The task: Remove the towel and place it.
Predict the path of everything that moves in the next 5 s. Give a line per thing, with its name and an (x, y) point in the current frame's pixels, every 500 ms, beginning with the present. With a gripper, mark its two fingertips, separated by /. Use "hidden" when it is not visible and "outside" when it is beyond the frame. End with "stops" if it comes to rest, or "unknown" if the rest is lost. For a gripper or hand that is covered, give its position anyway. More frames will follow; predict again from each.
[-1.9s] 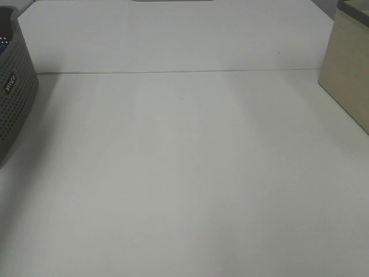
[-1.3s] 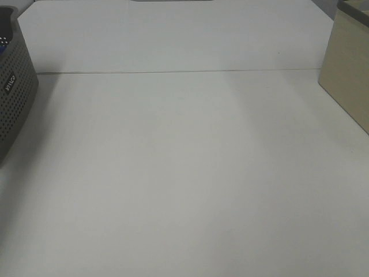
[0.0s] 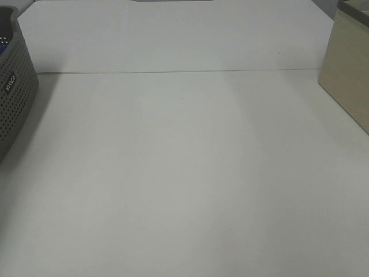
blue towel: (2, 50) (2, 50) (2, 50) (2, 47) (12, 45) (27, 45) (42, 45) (51, 46) (62, 43) (71, 45) (70, 47)
right gripper: outside outside outside outside outside outside (260, 133)/(281, 92) (207, 89)/(212, 67) (132, 59)/(142, 39) (102, 64)/(114, 52) (108, 81)/(115, 73)

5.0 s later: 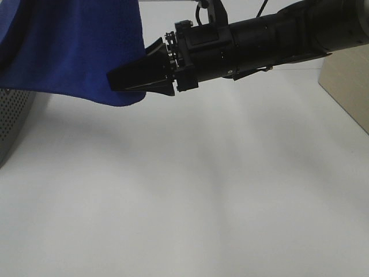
blue towel: (70, 47) (73, 49) (78, 48) (92, 36) (92, 33) (188, 58) (191, 66) (181, 61) (171, 55) (172, 40) (186, 42)
right gripper: (108, 81)/(115, 73) (111, 85)/(115, 80) (126, 85)/(130, 81) (174, 50)/(178, 48) outside outside outside outside outside outside outside

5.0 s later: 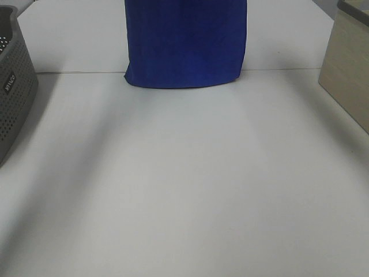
blue towel: (186, 42) (179, 44) (183, 46) (167, 45) (158, 52) (149, 58) (151, 96) (166, 160) (172, 192) (175, 199) (175, 199)
right gripper: outside outside outside outside outside (265, 6)/(270, 6) (278, 81)/(284, 80) (297, 181)/(304, 180) (307, 247)/(315, 247) outside outside

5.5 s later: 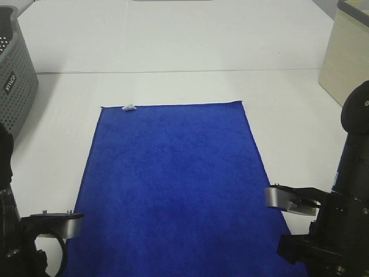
left gripper: outside outside outside outside outside (66, 143)/(99, 149) (63, 101)/(91, 101) (69, 106)/(94, 104) (69, 115)/(92, 111) (70, 118)/(93, 115) (83, 117)/(107, 114)
right gripper: outside outside outside outside (279, 274)/(318, 271) (280, 141)/(317, 148) (279, 70)/(311, 80) (260, 84)/(286, 92) (248, 95)/(273, 102) (246, 107)/(269, 114) (238, 108)/(260, 114)

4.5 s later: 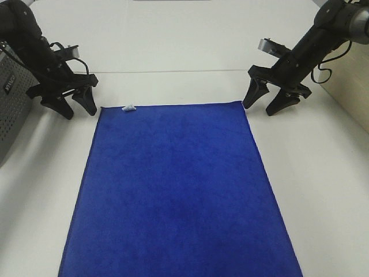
blue towel: (176, 200) (176, 200) (177, 200) (177, 200) (178, 199) (180, 197) (179, 183) (174, 175) (172, 172) (171, 174) (171, 177)
left gripper: (70, 118)/(93, 115) (84, 117)/(108, 114) (99, 116)/(123, 114) (111, 115)/(135, 113) (115, 115)/(136, 113) (125, 114)/(129, 113) (126, 79)/(129, 76) (127, 59)/(131, 56) (130, 54)/(134, 52) (133, 58)/(137, 55) (134, 65)/(138, 62)
right gripper: (246, 108)/(269, 115) (238, 109)/(260, 114) (230, 109)/(250, 112) (224, 110)/(239, 111) (227, 110)/(230, 108) (229, 103)/(232, 102) (226, 71)/(230, 70) (223, 54)/(227, 57) (218, 46)/(221, 49) (214, 48)/(217, 51) (212, 51)/(216, 54)

